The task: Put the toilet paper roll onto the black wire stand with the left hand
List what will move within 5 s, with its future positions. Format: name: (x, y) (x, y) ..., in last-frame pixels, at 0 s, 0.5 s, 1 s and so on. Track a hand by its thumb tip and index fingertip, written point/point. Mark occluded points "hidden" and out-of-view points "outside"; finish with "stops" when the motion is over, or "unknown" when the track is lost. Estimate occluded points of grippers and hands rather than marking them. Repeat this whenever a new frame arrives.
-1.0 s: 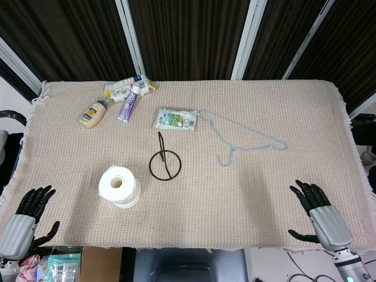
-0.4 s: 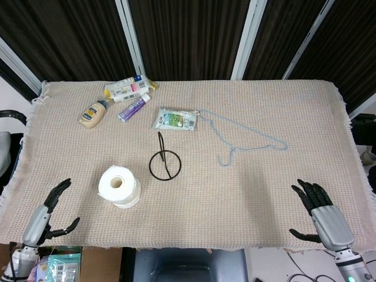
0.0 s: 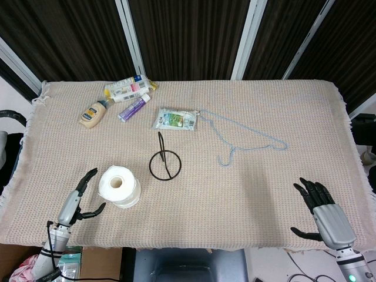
white toilet paper roll: (120, 187) (120, 187) (126, 184) (126, 182) (114, 174) (83, 151) (125, 121) (142, 119) (153, 124) (159, 130) (162, 136)
left robot hand: (105, 203)/(97, 171) (116, 202)/(110, 170) (126, 198)/(120, 166) (125, 193)/(122, 164) (113, 187)/(106, 157) (79, 173)/(59, 136) (122, 139)/(108, 100) (141, 133)/(129, 98) (153, 138)/(142, 103) (160, 143)/(152, 109) (162, 149)/(154, 111)
right robot hand: (291, 229)/(294, 184) (292, 228)/(295, 184) (293, 228)/(296, 184) (292, 229)/(296, 184) (292, 230)/(295, 185) (291, 230)/(294, 186) (295, 227)/(300, 183) (298, 226)/(304, 181) (299, 227)/(305, 182) stops

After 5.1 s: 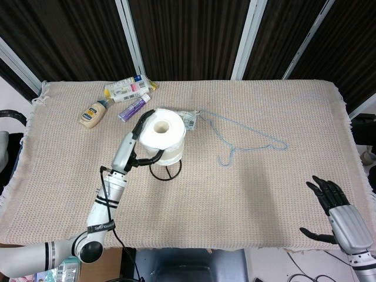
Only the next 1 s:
white toilet paper roll: (163, 137) (163, 139) (166, 151)

